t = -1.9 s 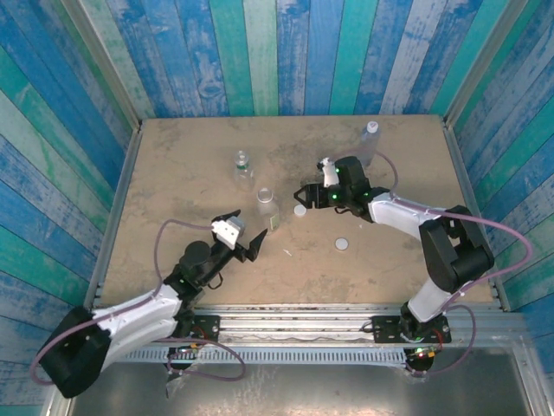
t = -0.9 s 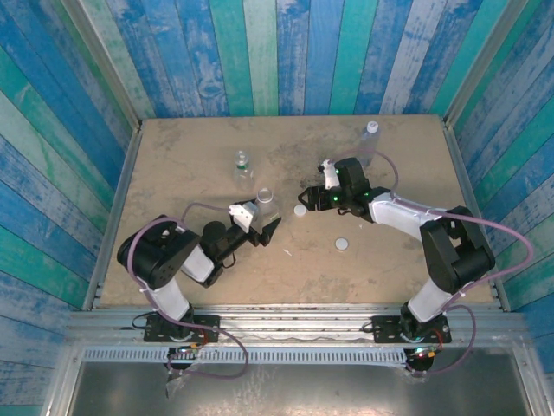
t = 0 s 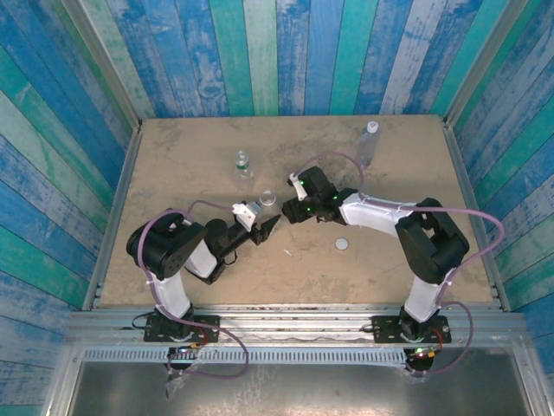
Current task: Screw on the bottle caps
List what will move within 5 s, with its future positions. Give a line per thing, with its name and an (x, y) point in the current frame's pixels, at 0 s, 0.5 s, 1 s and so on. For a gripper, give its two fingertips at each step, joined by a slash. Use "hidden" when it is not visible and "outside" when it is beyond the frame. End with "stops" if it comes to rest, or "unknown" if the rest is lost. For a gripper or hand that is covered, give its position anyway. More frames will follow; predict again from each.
robot's left gripper: (266, 203)/(279, 215) (267, 203)/(280, 216) (268, 203)/(281, 216) (268, 203)/(281, 217) (271, 203)/(283, 218) (274, 204)/(286, 219) stops
robot's right gripper: (285, 211)/(304, 201) (292, 213)/(307, 206) (295, 214)/(307, 209) (296, 213)/(306, 208) (297, 210)/(307, 205) (299, 204)/(310, 199) (296, 194)/(307, 188) (282, 188)/(293, 180) (273, 200)/(283, 191) stops

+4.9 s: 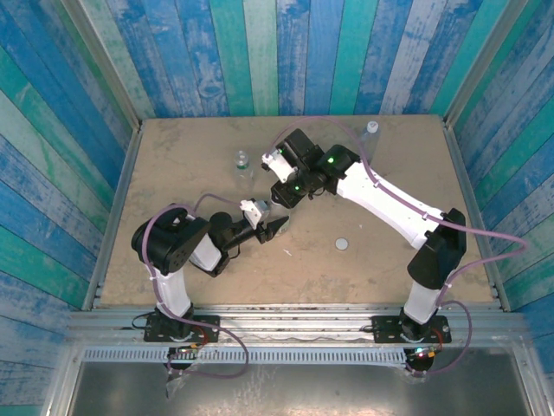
clear bottle with pale green label: (280, 213) (281, 214) (284, 214) (287, 215) (288, 215) (288, 215) (289, 214) (289, 214) (290, 215) (293, 216) (294, 220)
white bottle cap: (278, 198) (279, 198) (282, 198) (286, 198) (287, 198) (287, 198) (288, 197) (288, 197) (291, 197) (294, 198) (297, 204)
robot's left gripper: (277, 204)/(287, 218) (277, 204)/(287, 218) (284, 205)/(292, 220) (287, 207)/(294, 221) (288, 207)/(295, 221) (288, 206)/(295, 221) (289, 206)/(296, 220) (289, 206)/(296, 220) (289, 204)/(297, 219) (294, 207)/(299, 222) (296, 211)/(300, 228)
robot's right gripper: (274, 200)/(283, 191) (272, 201)/(284, 189) (287, 192)/(302, 182) (285, 194)/(297, 186) (285, 194)/(293, 189) (288, 193)/(291, 191) (292, 201)/(298, 197) (291, 194)/(295, 192) (297, 205)/(309, 197) (308, 219)/(314, 194) (301, 218)/(300, 197)

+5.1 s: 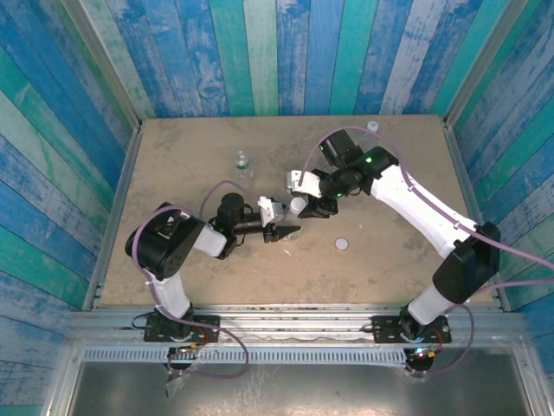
robot's left gripper: (296, 212)/(300, 228) (297, 212)/(300, 229) (294, 207)/(300, 222) (291, 204)/(299, 217) (299, 217)/(302, 234) (301, 220)/(303, 237) (301, 221)/(303, 237) (301, 213)/(305, 227) (302, 208)/(308, 223) (307, 216)/(309, 232) (308, 218)/(309, 235)
robot's right gripper: (299, 217)/(298, 198) (297, 213)/(297, 200) (294, 203)/(297, 193) (286, 208)/(302, 194) (299, 219)/(301, 198) (298, 219)/(297, 205) (299, 220)/(298, 207) (296, 207)/(300, 197) (292, 203)/(305, 194) (303, 215)/(308, 194) (301, 220)/(302, 204)

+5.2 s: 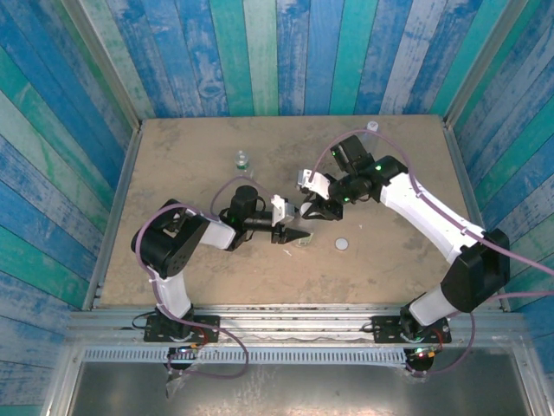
clear bottle with pale green label: (305, 225) (305, 222) (312, 195) (323, 168) (332, 149) (332, 148) (332, 147) hidden hidden hidden (332, 147)
white bottle cap: (308, 210) (306, 203) hidden hidden hidden hidden hidden hidden hidden hidden (335, 128)
robot's left gripper: (309, 218)/(309, 235) (305, 213)/(309, 229) (301, 207)/(308, 234) (276, 215)/(290, 238) (264, 208)/(283, 227) (249, 196)/(272, 212) (226, 186)/(253, 193) (232, 156)/(259, 161) (229, 157)/(255, 159) (234, 160)/(250, 161) (239, 162)/(252, 163)
robot's right gripper: (304, 216)/(306, 205) (302, 207)/(307, 198) (306, 199)/(312, 189) (317, 140)/(327, 134) (323, 133)/(334, 128) (322, 131)/(343, 122) (323, 145)/(348, 130) (319, 160)/(342, 145) (317, 163)/(341, 147) (319, 165)/(342, 150) (322, 170)/(345, 156)

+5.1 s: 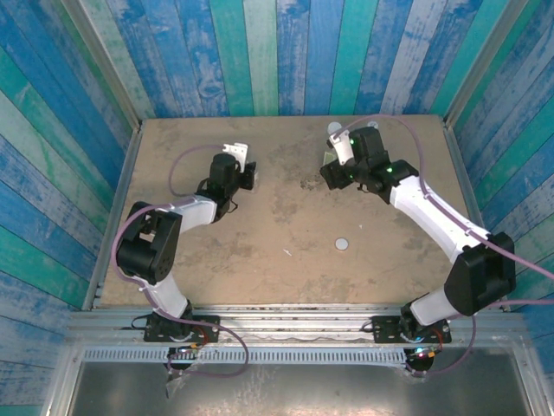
clear bottle with dark green neck label: (249, 174) (276, 189) (291, 211) stops
robot's left gripper: (242, 162)/(255, 165) (275, 177)/(284, 186) (295, 199)/(298, 213) (289, 204)/(296, 229) (283, 196)/(294, 222) (280, 198)/(292, 221) (280, 198)/(293, 222) (283, 201)/(295, 224) (288, 205)/(296, 223) (291, 208)/(297, 226) (292, 209)/(298, 228)
robot's right gripper: (322, 172)/(345, 158) (335, 179)/(361, 169) (341, 183)/(370, 174) (333, 196)/(361, 186) (328, 232)/(356, 223) (332, 246)/(351, 241) (333, 243)/(349, 239) stops

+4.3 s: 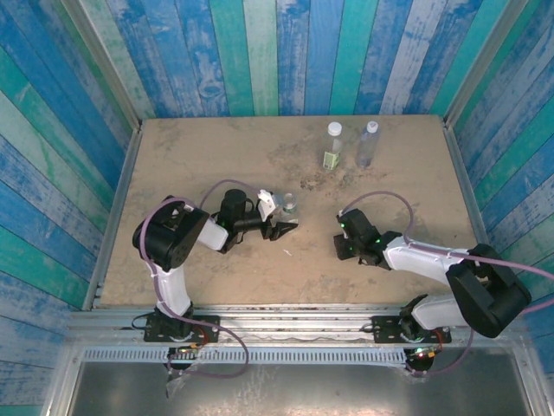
robot's left gripper: (290, 207)/(297, 225) (292, 209)/(298, 227) (292, 211)/(298, 229) (294, 211)/(300, 230) (297, 214)/(302, 231) (293, 212)/(300, 236) (291, 206)/(298, 226) stops
robot's right gripper: (336, 244)/(350, 240) (336, 242)/(349, 238) (336, 243)/(349, 240) (337, 241)/(348, 237) (326, 219)/(337, 216) (324, 218)/(336, 213) (323, 219)/(334, 215) (322, 216)/(333, 212) (315, 205)/(327, 199) (298, 197)/(309, 190) (291, 201)/(301, 194)

